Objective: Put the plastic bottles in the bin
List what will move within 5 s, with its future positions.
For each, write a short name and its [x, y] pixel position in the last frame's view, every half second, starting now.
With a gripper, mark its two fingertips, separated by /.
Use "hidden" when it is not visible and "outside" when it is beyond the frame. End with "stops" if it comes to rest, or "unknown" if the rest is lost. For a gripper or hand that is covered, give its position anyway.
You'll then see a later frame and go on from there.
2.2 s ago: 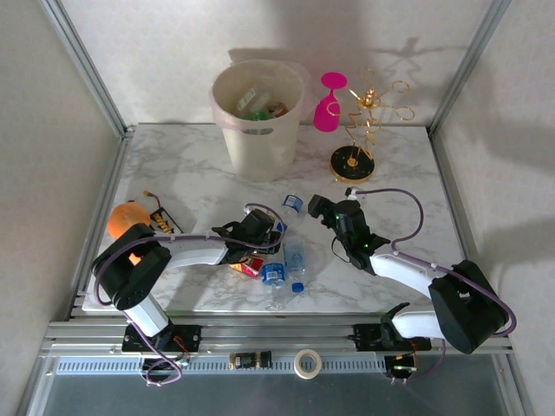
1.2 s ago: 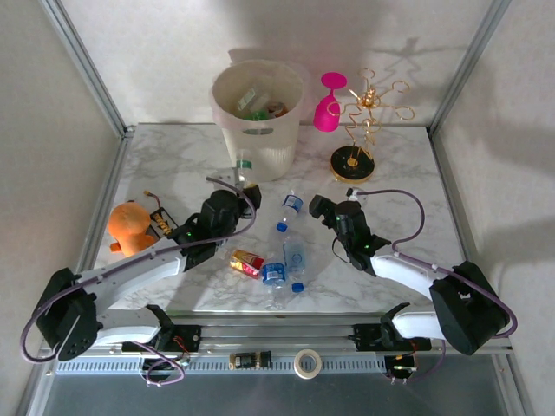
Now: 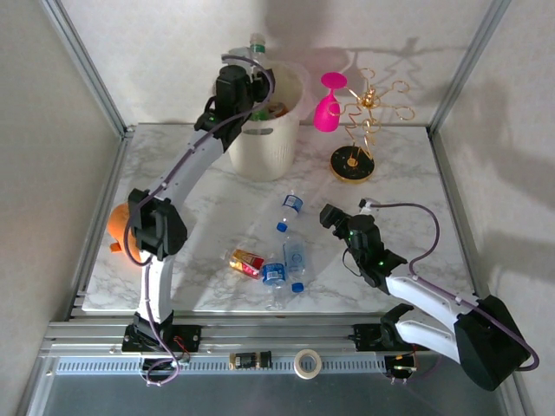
clear bottle with green label: [258, 68] hidden hidden [265, 102] [265, 102] [265, 102] [265, 102] [265, 102] hidden hidden hidden
small bottle with blue label and blue cap: [290, 209] [290, 209] [290, 209] [290, 209] [290, 208] [290, 206] [290, 202] [293, 156] [279, 96] [264, 85] [256, 86]
robot's left gripper: [251, 74]/[268, 72] [250, 85]/[278, 82] [239, 79]/[271, 76] [211, 137]/[238, 133] [206, 201]/[228, 191] [202, 208]/[223, 196] [199, 208]/[220, 196] [199, 210]/[220, 198] [197, 214]/[219, 202] [195, 220]/[217, 209] [197, 228]/[218, 217]
robot's right gripper: [329, 207]/[353, 219] [331, 208]/[356, 220] [325, 212]/[350, 223] [295, 196]/[319, 205] [278, 196]/[302, 204] [281, 200]/[296, 205] [282, 193]/[295, 197] [284, 144]/[298, 145] [271, 86]/[287, 85] [250, 71]/[265, 69] [240, 78]/[271, 73]

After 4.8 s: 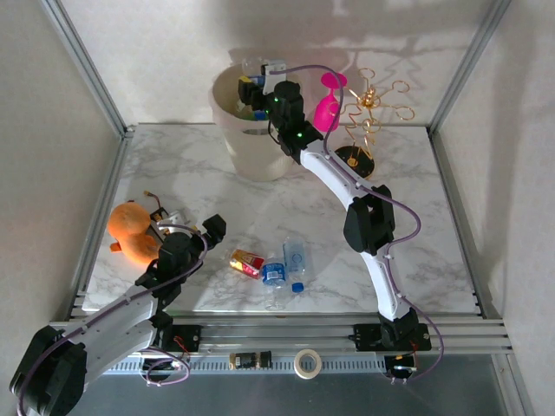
bottle with red and gold label: [245, 262] [245, 262] [245, 262] [245, 262] [245, 262] [250, 258] [253, 255] [248, 224] [226, 177] [246, 128] [261, 88]
robot's left gripper: [196, 227]/[218, 216] [197, 229]/[218, 217] [205, 238]/[226, 224] [217, 262]/[237, 245] [229, 265]/[251, 248] [240, 258]/[264, 242] [246, 248]/[262, 239] [240, 218]/[253, 208] [216, 174]/[229, 164] [229, 84]/[246, 76] [257, 84]/[274, 79]
robot's right gripper: [245, 78]/[266, 75] [246, 81]/[278, 74] [282, 116]/[316, 112] [300, 152]/[332, 151] [310, 178]/[341, 179] [318, 187]/[348, 190] [321, 186]/[351, 190] [315, 188]/[345, 192] [297, 198]/[323, 198] [293, 208]/[316, 209] [296, 214]/[319, 215]

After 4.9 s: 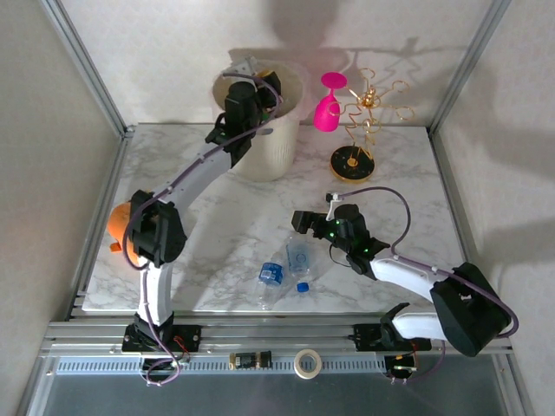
bottle with red and gold label: [261, 88] hidden [271, 107] stops
bottle with pale blue label and blue cap: [299, 261] [299, 261] [299, 261] [299, 261] [299, 257] [300, 246] [294, 200] [283, 131] [273, 71] [262, 94] [250, 105]
robot's left gripper: [254, 79]/[271, 74] [254, 87]/[283, 79] [235, 101]/[261, 94] [216, 163]/[239, 155] [214, 190]/[237, 180] [218, 194]/[240, 183] [216, 201]/[238, 191] [205, 204]/[227, 193] [202, 218]/[222, 206] [200, 222]/[220, 210] [201, 224]/[220, 211]
robot's right gripper: [295, 214]/[319, 215] [299, 224]/[323, 226] [287, 247]/[311, 245] [285, 257]/[306, 254] [286, 258]/[303, 255] [289, 250]/[304, 249] [289, 199]/[303, 198] [276, 118]/[291, 115] [264, 66]/[279, 63] [251, 66]/[275, 61] [256, 72]/[285, 65]

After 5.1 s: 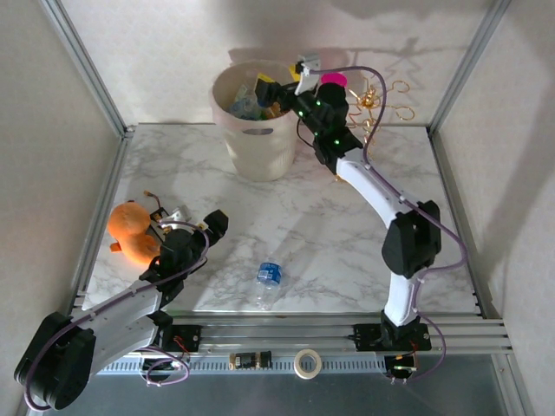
bottle with blue label and white cap: [269, 281] [269, 281] [269, 281] [269, 281] [267, 281] [264, 267] [260, 249] [239, 188] [253, 93] [273, 67] [274, 80]
robot's left gripper: [202, 224]/[221, 211] [219, 227]/[239, 217] [239, 254]/[264, 251] [251, 271]/[278, 274] [257, 273]/[281, 278] [261, 272]/[278, 275] [251, 246]/[268, 246] [228, 186]/[246, 182] [240, 87]/[261, 83] [273, 64]/[292, 62] [264, 73]/[296, 69]
robot's right gripper: [260, 76]/[289, 68] [277, 137]/[304, 130] [294, 175]/[321, 174] [294, 178]/[321, 177] [295, 182]/[322, 182] [296, 184]/[322, 184] [298, 190]/[324, 190] [305, 198]/[332, 198] [309, 201]/[336, 201] stops

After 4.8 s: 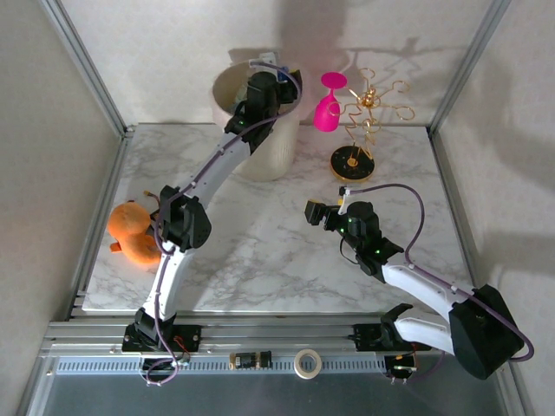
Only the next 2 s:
bottle with blue label and white cap: [277, 80] [270, 80] [265, 81] stops
robot's left gripper: [268, 75]/[294, 72] [257, 73]/[289, 69] [209, 125]/[243, 120] [159, 193]/[190, 181] [143, 208]/[172, 193]
robot's right gripper: [311, 202]/[338, 202] [320, 202]/[349, 203] [365, 193]/[396, 202] [376, 195]/[405, 202] [375, 197]/[404, 203]

